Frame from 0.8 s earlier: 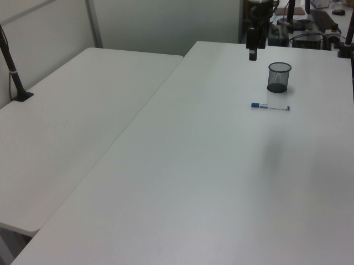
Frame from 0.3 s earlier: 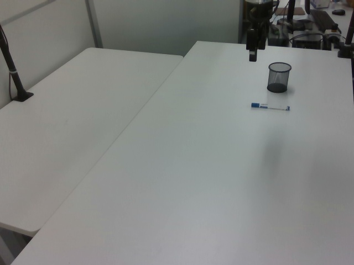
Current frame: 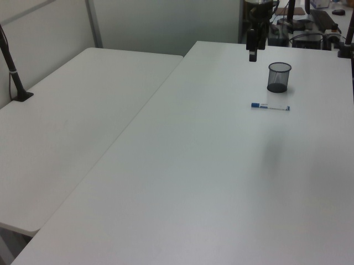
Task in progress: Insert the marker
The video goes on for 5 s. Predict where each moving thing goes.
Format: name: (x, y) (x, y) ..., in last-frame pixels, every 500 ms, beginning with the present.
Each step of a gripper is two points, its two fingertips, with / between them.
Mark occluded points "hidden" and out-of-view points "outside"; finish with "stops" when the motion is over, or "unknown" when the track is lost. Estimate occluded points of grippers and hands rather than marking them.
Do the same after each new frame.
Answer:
blue and white marker: (270, 107) (270, 107) (270, 107) (270, 107) (270, 107) (270, 107) (269, 107) (262, 96) (265, 66) (271, 56) (272, 57)
gripper: (261, 50)/(253, 61) (262, 47)/(255, 59) (261, 56)/(255, 67) (258, 80)/(254, 92) (262, 96)/(259, 105) (261, 103)/(260, 107) (258, 104)/(257, 107) (250, 93)/(248, 95) (256, 61)/(254, 63) (262, 47)/(260, 49) (264, 53)/(262, 55)

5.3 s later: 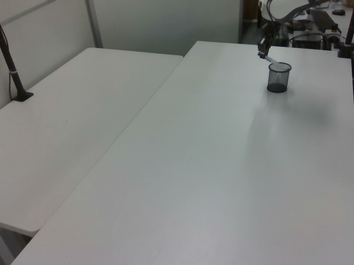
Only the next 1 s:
blue and white marker: (273, 62) (276, 73) (277, 74)
gripper: (264, 56)/(262, 59) (256, 54)/(248, 64) (249, 53)/(241, 64)

